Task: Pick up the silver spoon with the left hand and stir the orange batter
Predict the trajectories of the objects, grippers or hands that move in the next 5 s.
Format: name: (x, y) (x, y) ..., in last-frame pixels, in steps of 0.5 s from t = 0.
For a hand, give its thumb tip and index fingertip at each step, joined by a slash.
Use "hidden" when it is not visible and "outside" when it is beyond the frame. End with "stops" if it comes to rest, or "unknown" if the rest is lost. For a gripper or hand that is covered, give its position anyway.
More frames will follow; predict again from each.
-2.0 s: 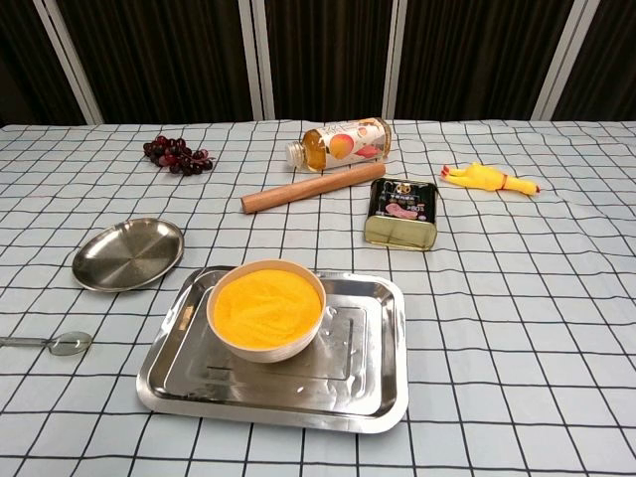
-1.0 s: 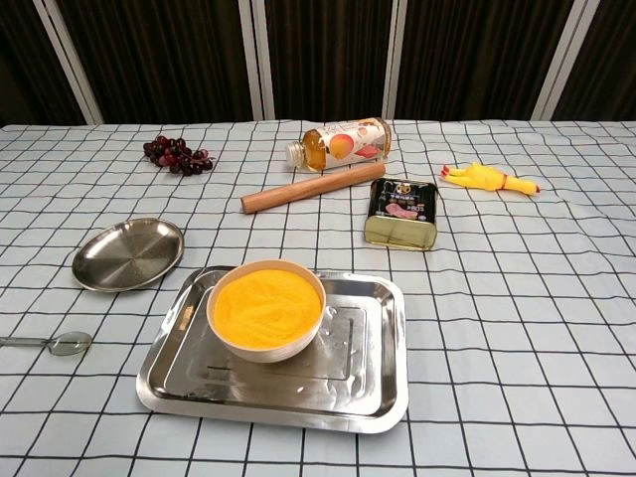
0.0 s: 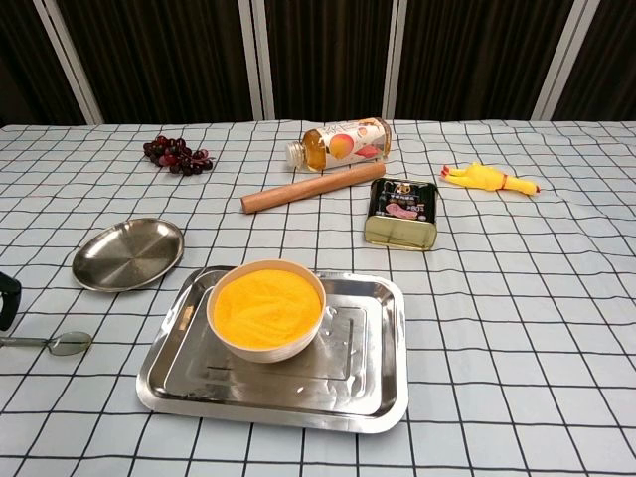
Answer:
silver translucent spoon: (44, 343) (44, 342) (38, 344) (45, 281) (121, 236) (230, 261) (240, 282) stops
left robot hand: (0, 350)/(3, 329) (3, 349)/(12, 335) (3, 345)/(10, 333) (11, 283)/(18, 271) (88, 235)/(95, 223) (193, 252)/(200, 242) (191, 293)/(216, 250) (184, 255)/(197, 235) (188, 266)/(200, 248) (198, 276)/(207, 261) (202, 278)/(208, 267)

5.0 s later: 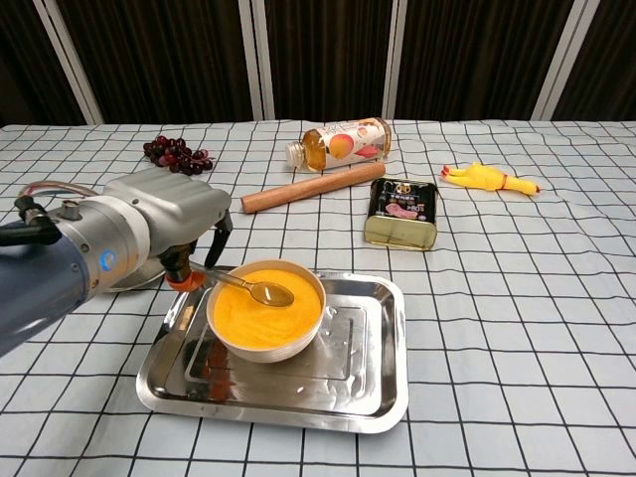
silver translucent spoon: (241, 283) (240, 279) (243, 262) (248, 250) (246, 248) (248, 234) (260, 243) (271, 252) (242, 232) (240, 249) (265, 256)
left robot hand: (202, 278)/(208, 267) (200, 272)/(206, 263) (203, 247)/(209, 239) (220, 220)/(228, 214) (233, 206)/(245, 201) (237, 193)/(249, 188) (250, 203)/(262, 197) (261, 212)/(274, 207) (232, 190)/(244, 186) (230, 211)/(242, 206) (253, 216)/(266, 210)

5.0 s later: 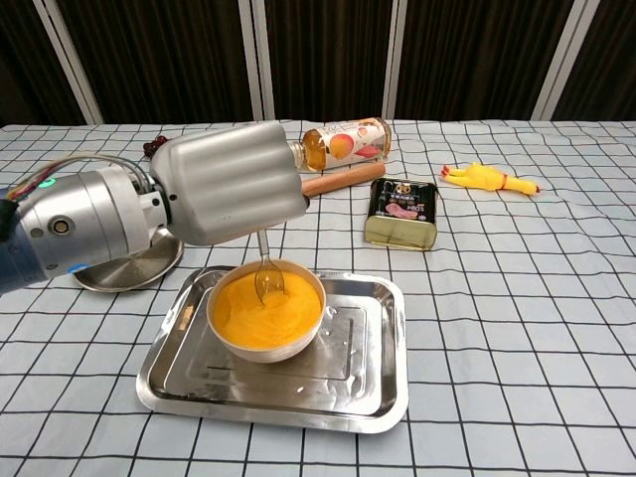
silver translucent spoon: (265, 256) (268, 243) (276, 267) (240, 249) (270, 269) (250, 261) (245, 242) (236, 243) (252, 260) (255, 252) (255, 241)
left robot hand: (253, 216)/(266, 210) (254, 199)/(267, 194) (264, 225)/(277, 219) (229, 210)/(241, 204) (258, 226)/(271, 220) (238, 220)/(251, 214) (233, 201)/(246, 196) (225, 204)/(237, 200) (243, 222)/(257, 217) (245, 212)/(259, 207) (249, 207)/(264, 204)

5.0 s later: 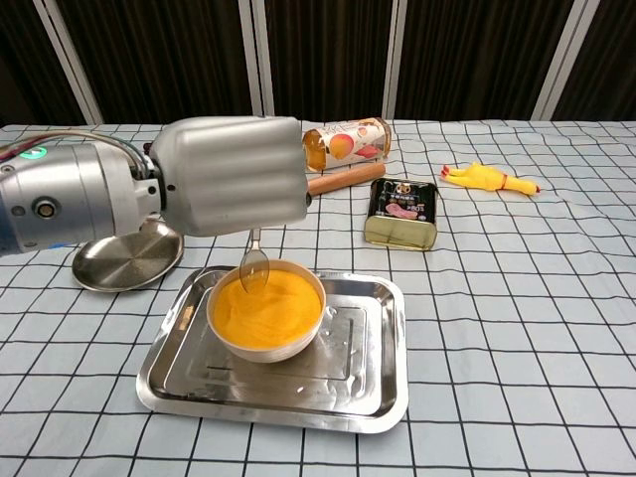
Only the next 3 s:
silver translucent spoon: (255, 241) (268, 252) (271, 248) (223, 193) (114, 190) (72, 221) (90, 243)
left robot hand: (249, 207)/(264, 204) (270, 225)/(286, 223) (271, 218)/(287, 215) (203, 157)/(215, 151) (81, 168)/(89, 161) (37, 211)/(43, 202) (46, 240)/(53, 217)

